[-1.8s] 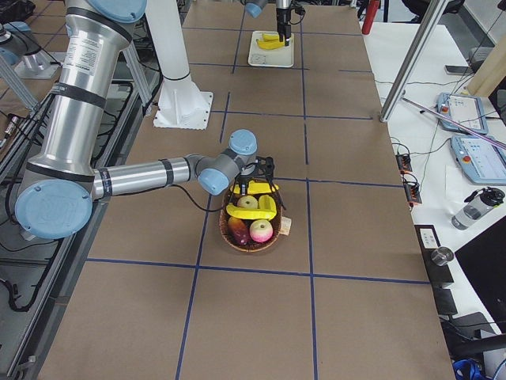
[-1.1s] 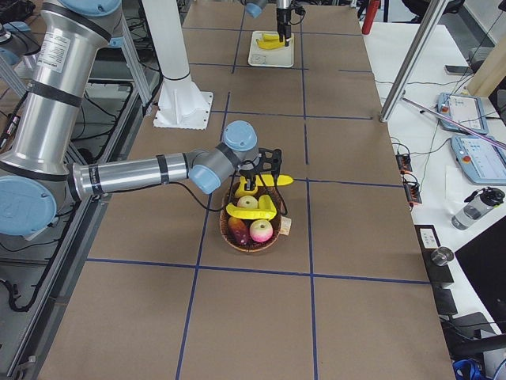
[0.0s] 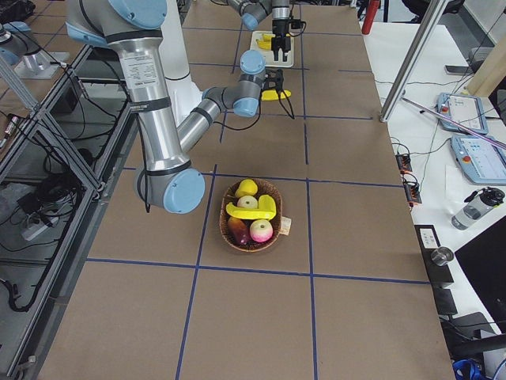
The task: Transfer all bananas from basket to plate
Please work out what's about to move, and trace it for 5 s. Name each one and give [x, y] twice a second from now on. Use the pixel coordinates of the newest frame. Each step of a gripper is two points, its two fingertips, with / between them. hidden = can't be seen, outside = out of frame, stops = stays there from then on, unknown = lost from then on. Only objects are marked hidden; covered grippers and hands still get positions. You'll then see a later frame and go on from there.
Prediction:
yellow banana: [272, 95] [269, 88] [265, 82] [262, 75] [262, 74] [263, 74] [266, 72] [273, 66] [274, 53] [274, 45] [273, 49]
robot's left gripper: [274, 63]/[282, 64] [270, 70]/[277, 70] [267, 76]/[274, 75] [265, 79]/[271, 79] [265, 81]/[268, 81] [266, 81]/[268, 81] [267, 82]/[269, 82] [276, 70]/[278, 72] [279, 53]/[280, 55] [276, 48]/[277, 51] [275, 43]/[278, 49]
robot's right gripper: [260, 93]/[259, 101] [252, 76]/[252, 83] [249, 73]/[249, 80] [249, 72]/[249, 80] [248, 73]/[248, 80] [248, 66]/[248, 83] [247, 64]/[247, 83] [249, 73]/[249, 92] [254, 84]/[252, 103] [258, 99]/[256, 118] [263, 125]/[263, 144]

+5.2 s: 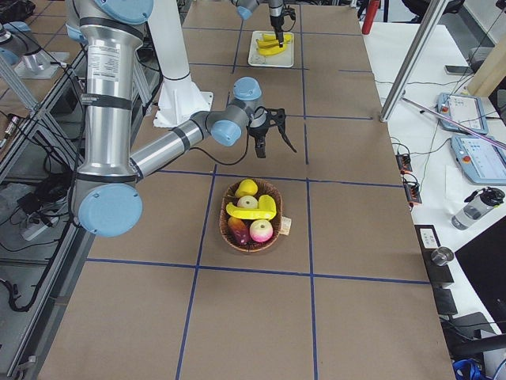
yellow banana: [251, 213] [251, 213] [251, 213] [251, 213] [251, 213] [251, 213] [251, 211] [252, 209] [253, 207] [262, 180] [272, 152]
robot's right gripper: [263, 138]/[263, 157] [257, 170]/[258, 190] [253, 192]/[250, 215] [252, 191]/[246, 214] [242, 195]/[236, 218] [236, 199]/[230, 221] [235, 201]/[229, 222] [233, 207]/[230, 217] [235, 202]/[232, 211] [237, 179]/[234, 189] [250, 146]/[250, 156]

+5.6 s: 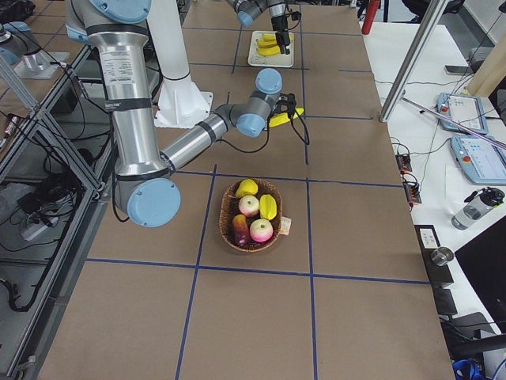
yellow banana: [283, 118] [275, 98] [267, 78] [264, 72] [263, 70] [261, 69] [261, 68] [262, 68] [262, 67] [267, 64] [274, 58]
robot's left gripper: [281, 56]/[286, 56] [278, 59]/[282, 57] [273, 61]/[275, 56] [266, 64]/[269, 58] [261, 70]/[264, 64] [259, 75]/[262, 69] [259, 75]/[260, 72] [259, 74]/[260, 71] [267, 74]/[268, 73] [279, 59]/[281, 60] [272, 53]/[273, 55]
robot's right gripper: [265, 119]/[265, 127] [260, 89]/[260, 97] [250, 78]/[250, 85] [246, 73]/[246, 81] [245, 72]/[244, 79] [243, 69]/[243, 77] [242, 70]/[242, 77] [241, 62]/[240, 79] [245, 55]/[244, 74] [260, 56]/[258, 75] [273, 70]/[271, 89]

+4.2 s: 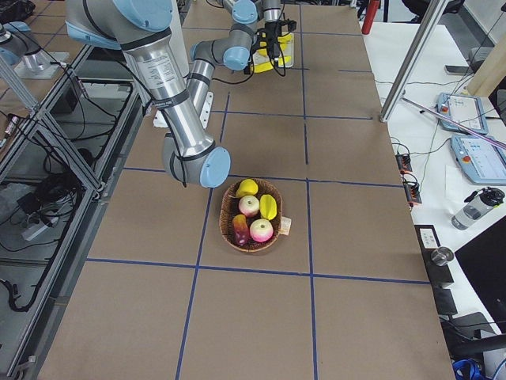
yellow banana: [263, 67] [270, 62] [274, 58] stops
robot's left gripper: [273, 70]/[274, 69] [277, 55]/[279, 56] [271, 54]/[273, 56] [272, 54]/[274, 58] [276, 46]/[280, 53] [288, 25]/[287, 31] outside/[286, 6] outside/[278, 5] outside/[280, 0] stops
robot's right gripper: [249, 54]/[248, 73] [266, 60]/[264, 80] [276, 75]/[275, 94] [280, 84]/[279, 103] [290, 112]/[292, 130] [306, 160]/[313, 182] [297, 223]/[308, 250] [289, 238]/[297, 266] [287, 246]/[293, 275] [281, 253]/[286, 283] [284, 250]/[285, 280]

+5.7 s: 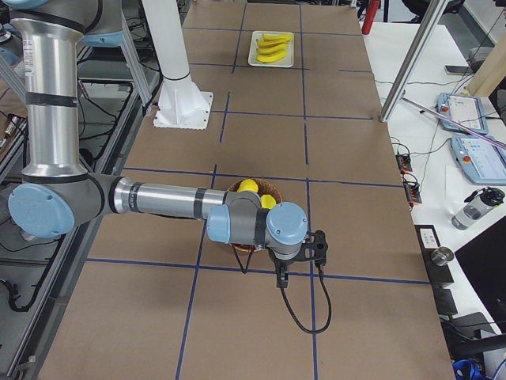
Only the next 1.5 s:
robot's right gripper: [281, 248]/[281, 278] [272, 250]/[270, 280] stops

